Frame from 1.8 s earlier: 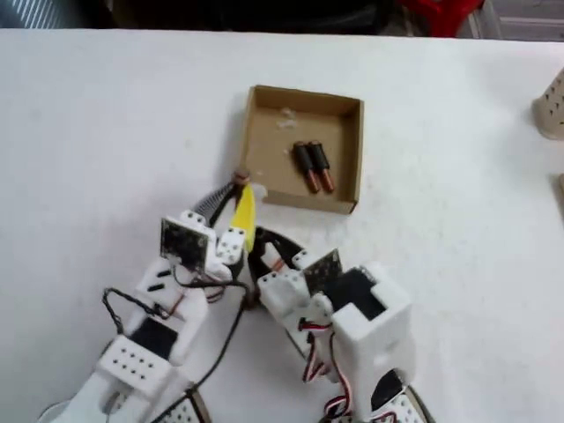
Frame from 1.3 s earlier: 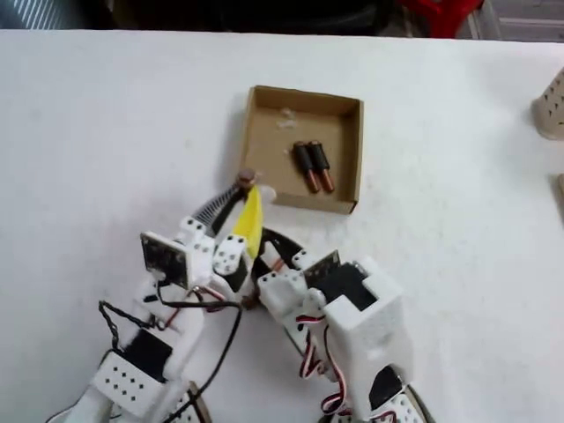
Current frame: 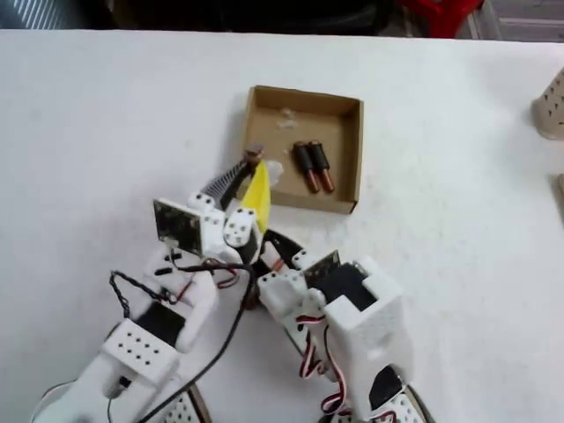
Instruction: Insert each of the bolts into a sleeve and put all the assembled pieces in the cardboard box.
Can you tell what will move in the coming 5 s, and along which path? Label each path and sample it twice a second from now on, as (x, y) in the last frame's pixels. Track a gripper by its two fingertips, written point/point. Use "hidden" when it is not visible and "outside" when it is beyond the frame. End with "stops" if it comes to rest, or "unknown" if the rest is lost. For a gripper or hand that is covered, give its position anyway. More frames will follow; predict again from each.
copper bolt: (254, 171) (258, 196) (255, 197) (254, 195) (254, 194) (256, 193) (258, 200) (260, 214) (263, 224) (266, 229) (267, 234)
left gripper: (248, 160)/(263, 161) (253, 186)/(267, 189) (248, 189)/(263, 191) (248, 186)/(262, 188) (248, 184)/(262, 186) (250, 183)/(264, 185) (253, 189)/(266, 191) (254, 205)/(268, 207) (256, 215)/(271, 218) (256, 216)/(284, 227) (253, 215)/(301, 237)
right gripper: (251, 241)/(266, 231) (252, 240)/(267, 231) (252, 237)/(267, 227) (252, 236)/(267, 227) (252, 235)/(267, 226) (253, 235)/(268, 226) (254, 235)/(269, 226) (255, 233)/(272, 225) (257, 232)/(274, 224) stops

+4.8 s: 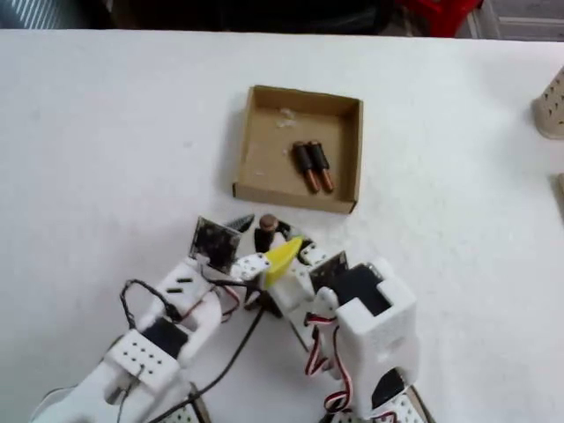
copper bolt: (267, 234) (267, 234) (268, 234) (271, 233) (271, 231) (271, 231) (274, 228) (281, 223) (310, 205) (325, 198) (337, 194)
black sleeve: (267, 232) (267, 231) (268, 231) (271, 229) (271, 228) (271, 228) (274, 225) (281, 220) (311, 201) (326, 194) (339, 189)
left gripper: (254, 216)/(301, 238) (251, 214)/(299, 236) (249, 213)/(297, 235) (236, 210)/(287, 234) (232, 204)/(284, 223) (229, 203)/(282, 222) (184, 217)/(216, 227) (134, 235)/(142, 235) (123, 248)/(132, 248) stops
right gripper: (257, 231)/(276, 223) (257, 230)/(276, 223) (257, 229)/(277, 222) (260, 227)/(279, 221) (261, 227)/(279, 221) (261, 226)/(279, 221) (263, 223)/(283, 217) (270, 217)/(292, 211) (298, 197)/(323, 195) (314, 190)/(339, 190) (327, 187)/(350, 186)

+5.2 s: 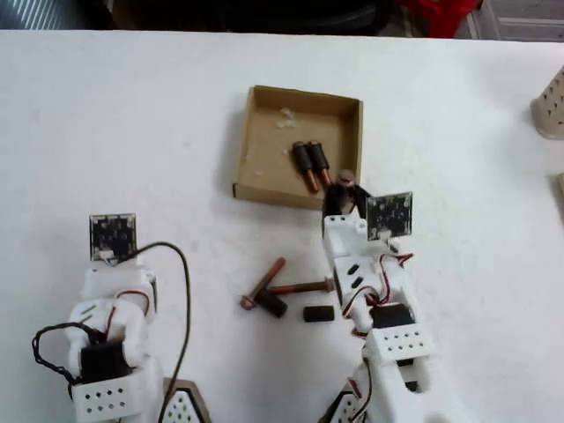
copper bolt: (342, 192) (343, 192) (337, 170) (333, 156) stops
black sleeve: (344, 188) (344, 188) (338, 163) (332, 147) (329, 152) stops
right gripper: (332, 186)/(354, 185) (334, 189)/(354, 186) (328, 165)/(348, 161) (323, 149)/(342, 145) (320, 155)/(339, 149) (318, 156)/(337, 147) (322, 151)/(345, 140) (334, 155)/(356, 145) (349, 181)/(370, 171) (343, 264)/(351, 247) (331, 325)/(330, 300)

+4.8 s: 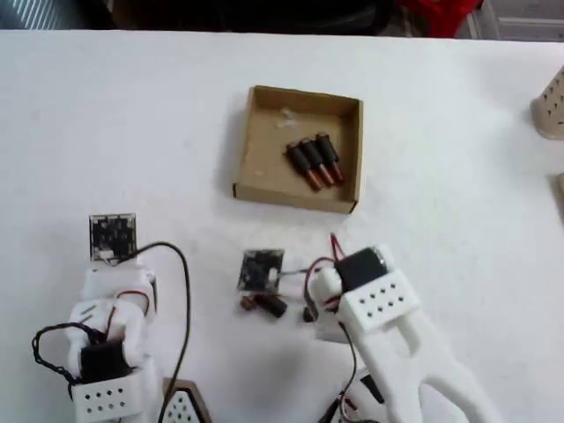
left gripper: (122, 253)/(130, 253) (122, 253)/(130, 253) (122, 253)/(130, 253) (122, 253)/(130, 253) (122, 253)/(130, 253) (122, 253)/(130, 253) (125, 244)/(135, 244) (193, 235)/(204, 240) (270, 251)/(280, 267) (297, 264)/(306, 290) (303, 268)/(311, 291)
right gripper: (336, 323)/(334, 299) (323, 329)/(323, 302) (320, 326)/(320, 302) (322, 320)/(323, 304) (349, 309)/(357, 297) (416, 289)/(430, 288) (433, 286)/(449, 288) (439, 289)/(455, 292) (447, 297)/(463, 301) stops

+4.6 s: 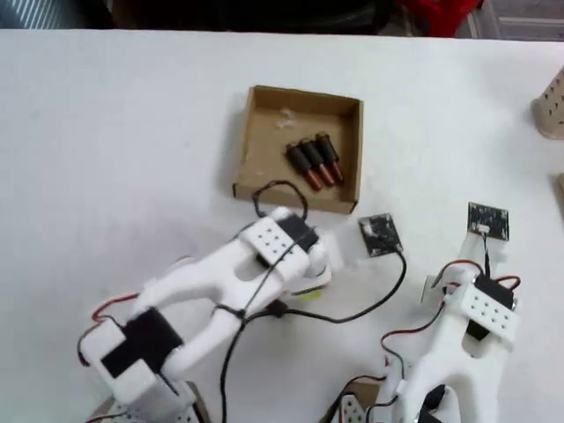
copper bolt: hidden hidden hidden hidden hidden hidden (138, 245) (131, 250) (124, 256) stops
left gripper: (300, 266)/(308, 294) (304, 268)/(312, 290) (309, 270)/(315, 286) (288, 265)/(294, 275) (228, 250)/(237, 257) (169, 235)/(180, 238) (130, 229)/(143, 229) (123, 235)/(136, 234) (116, 242)/(129, 240) stops
right gripper: (449, 300)/(465, 304) (448, 301)/(464, 304) (447, 301)/(463, 304) (440, 299)/(455, 300) (421, 292)/(437, 291) (403, 284)/(419, 281) (372, 273)/(388, 267) (321, 253)/(337, 246) (270, 234)/(287, 224) (248, 220)/(265, 211) (245, 215)/(263, 207)

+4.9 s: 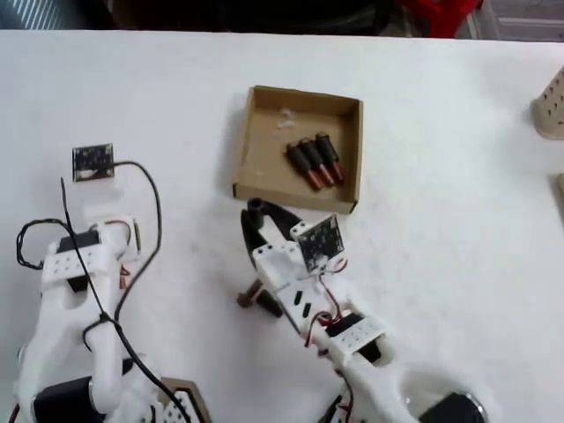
copper bolt: (122, 258) (123, 257) (124, 256) (137, 233) (151, 209) (164, 188) (181, 177) (201, 180) (214, 184) (232, 196) (245, 210)
black sleeve: (256, 211) (255, 223) (255, 234) (254, 235) (254, 236) (254, 237) (254, 237) (254, 237) (253, 238) (251, 242) (251, 243)
left gripper: (113, 244)/(126, 242) (115, 243)/(128, 241) (116, 241)/(130, 240) (129, 219)/(143, 218) (142, 197)/(157, 196) (155, 177)/(171, 176) (170, 165)/(188, 166) (191, 168)/(209, 169) (206, 172)/(222, 173) (225, 184)/(241, 186) (238, 198)/(255, 201)
right gripper: (245, 212)/(264, 204) (245, 223)/(263, 215) (244, 234)/(263, 226) (244, 236)/(262, 227) (243, 237)/(262, 228) (243, 238)/(262, 229) (243, 238)/(262, 229) (243, 238)/(262, 229) (243, 239)/(261, 230) (242, 244)/(259, 234) (242, 245)/(259, 235)

